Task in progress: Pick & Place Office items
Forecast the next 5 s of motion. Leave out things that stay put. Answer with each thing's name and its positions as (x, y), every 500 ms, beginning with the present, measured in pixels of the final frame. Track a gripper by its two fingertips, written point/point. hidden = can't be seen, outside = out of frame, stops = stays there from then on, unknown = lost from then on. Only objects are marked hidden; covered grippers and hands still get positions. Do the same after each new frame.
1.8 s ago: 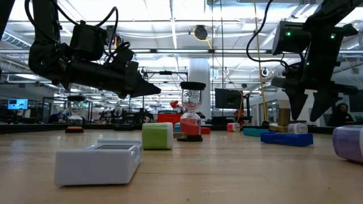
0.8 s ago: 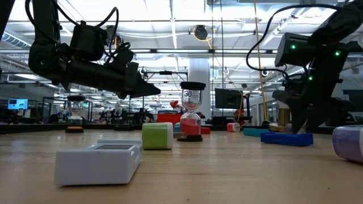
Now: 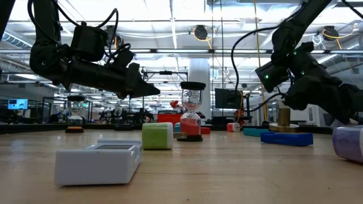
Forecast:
purple and white wall charger: (341, 124) (344, 129) (344, 129) (344, 129) (344, 129) (342, 130) (329, 131) (329, 131) (330, 131) (325, 119) (315, 101)
robot's right gripper: (355, 119)/outside (343, 120)/(354, 119) (331, 107)/(337, 106) (342, 104)/(352, 103) (331, 118)/(355, 114) (334, 125)/(354, 120) (316, 126)/(325, 125) (326, 109)/(334, 108) (330, 126)/(336, 123) (334, 130)/(338, 129) (326, 61)/(336, 65)

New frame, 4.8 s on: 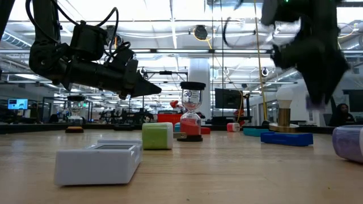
robot's right gripper: (320, 100)/(326, 101) outside outside outside outside outside outside outside outside outside outside

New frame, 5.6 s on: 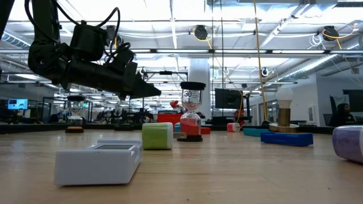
robot's right gripper: outside outside outside outside outside outside outside outside outside outside (316, 46)/(316, 46)

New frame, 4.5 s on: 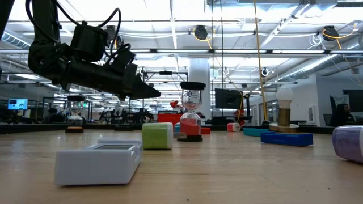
flat red block: (202, 130) (202, 130) (202, 130) (202, 130) (202, 130) (202, 130) (202, 130) (202, 130) (202, 130) (202, 130) (204, 122)
robot's left gripper: (161, 94)/(161, 94) (162, 92)/(162, 92) (172, 89)/(172, 89) (183, 99)/(184, 98) (178, 109)/(186, 104) (177, 111)/(184, 106) (177, 104)/(188, 97) (175, 90)/(175, 89) (165, 93)/(165, 93) (165, 95)/(165, 95) (166, 92)/(167, 92)
robot's right gripper: outside (316, 46)/(316, 46) (235, 79)/(235, 79) (236, 87)/(236, 87) (239, 91)/(239, 91) (238, 90)/(238, 90) (232, 94)/(232, 94) (231, 105)/(234, 107) (198, 119)/(211, 123) (197, 131)/(208, 133) (199, 124)/(207, 125)

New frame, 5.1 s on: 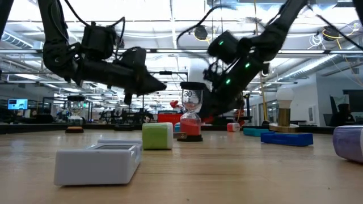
flat red block: (205, 120) (204, 131) (204, 131) (207, 131) (212, 122) (209, 84) (202, 53) (204, 37) (203, 33) (202, 31) (198, 29)
robot's left gripper: (167, 86)/(167, 85) (169, 63)/(169, 53) (168, 78)/(170, 67) (168, 80)/(170, 71) (166, 82)/(169, 73) (177, 66)/(177, 50) (187, 48)/(187, 29) (199, 42)/(201, 23) (203, 36)/(205, 16) (204, 28)/(206, 16) (198, 26)/(199, 16)
robot's right gripper: (200, 118)/(208, 118) (212, 95)/(216, 99) (200, 120)/(215, 126) (201, 134)/(213, 135) (212, 124)/(220, 125) (204, 79)/(207, 88) (203, 48)/(202, 59) (205, 32)/(203, 44) (204, 28)/(202, 39) (202, 25)/(200, 36) (198, 55)/(199, 68)

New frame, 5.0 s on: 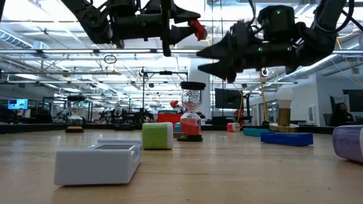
flat red block: (198, 29) (137, 36) (76, 43) hidden hidden hidden hidden hidden hidden hidden hidden
robot's left gripper: (198, 26)/(199, 16) (164, 39)/(167, 29) (96, 60)/(105, 49) outside outside outside outside outside outside outside outside
robot's right gripper: (198, 55)/(199, 68) (217, 76)/(220, 80) (224, 79)/(224, 80) (225, 81)/(225, 81) (226, 80)/(226, 80) (226, 80)/(226, 80) stops

